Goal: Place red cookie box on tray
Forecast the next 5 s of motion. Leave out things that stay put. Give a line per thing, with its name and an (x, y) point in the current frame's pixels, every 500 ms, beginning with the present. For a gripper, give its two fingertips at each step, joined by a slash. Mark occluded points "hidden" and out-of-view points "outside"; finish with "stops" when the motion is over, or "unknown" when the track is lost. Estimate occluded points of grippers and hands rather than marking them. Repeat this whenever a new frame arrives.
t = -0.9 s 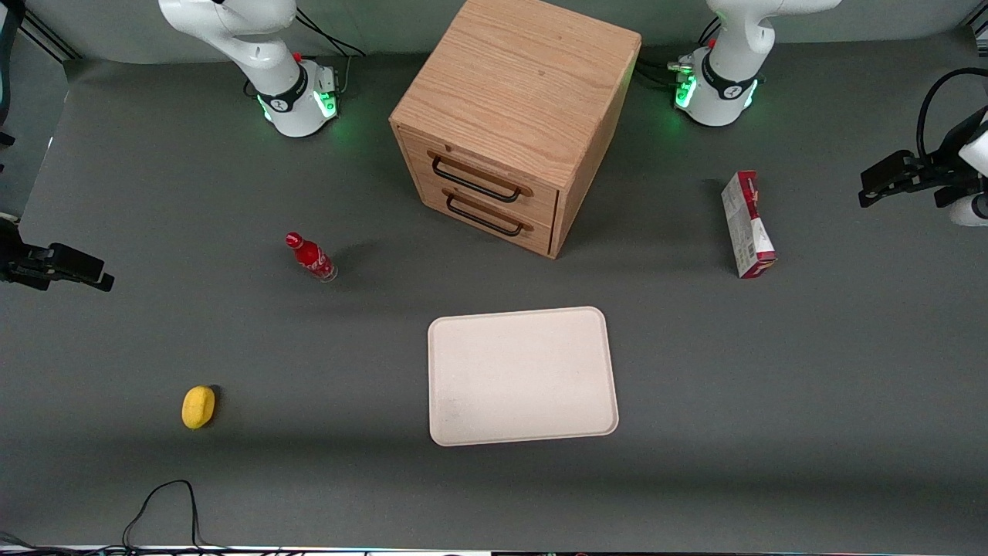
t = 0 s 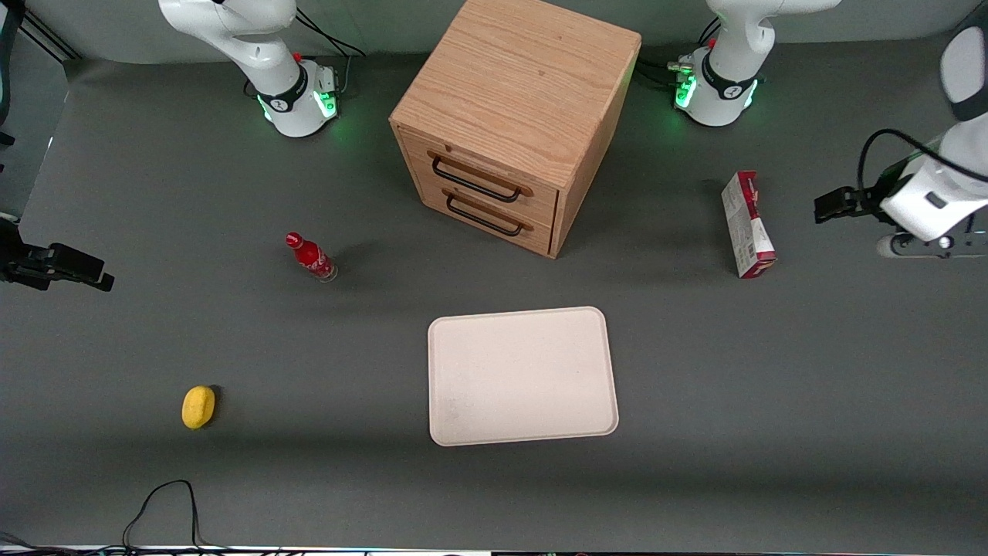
red cookie box: (749, 224) (749, 224) (749, 224) (749, 224) (749, 223) (749, 222) (778, 228) (784, 249) (703, 307) (615, 348) (592, 356)
gripper: (819, 217)/(877, 216) (753, 215)/(800, 212) (732, 220)/(774, 217) (725, 223)/(762, 221) (738, 224)/(744, 223) (747, 220)/(749, 220) (779, 226)/(781, 225) (789, 247)/(790, 247) (703, 308)/(705, 308) (612, 356)/(614, 356) (592, 359)/(593, 359)

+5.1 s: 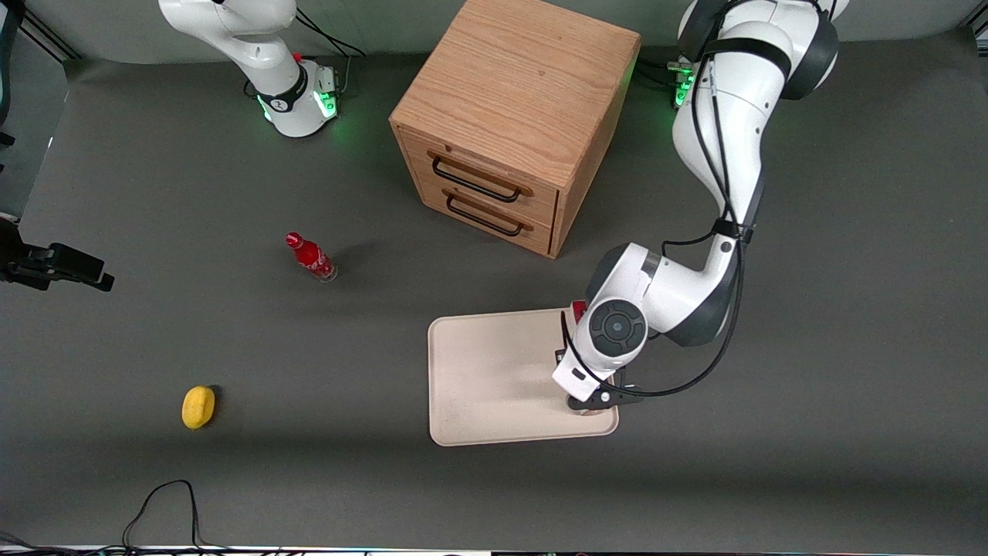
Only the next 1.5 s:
gripper: (586, 359)/(588, 359) (580, 366)/(603, 364) (654, 362)/(707, 351) (785, 281)/(844, 267)

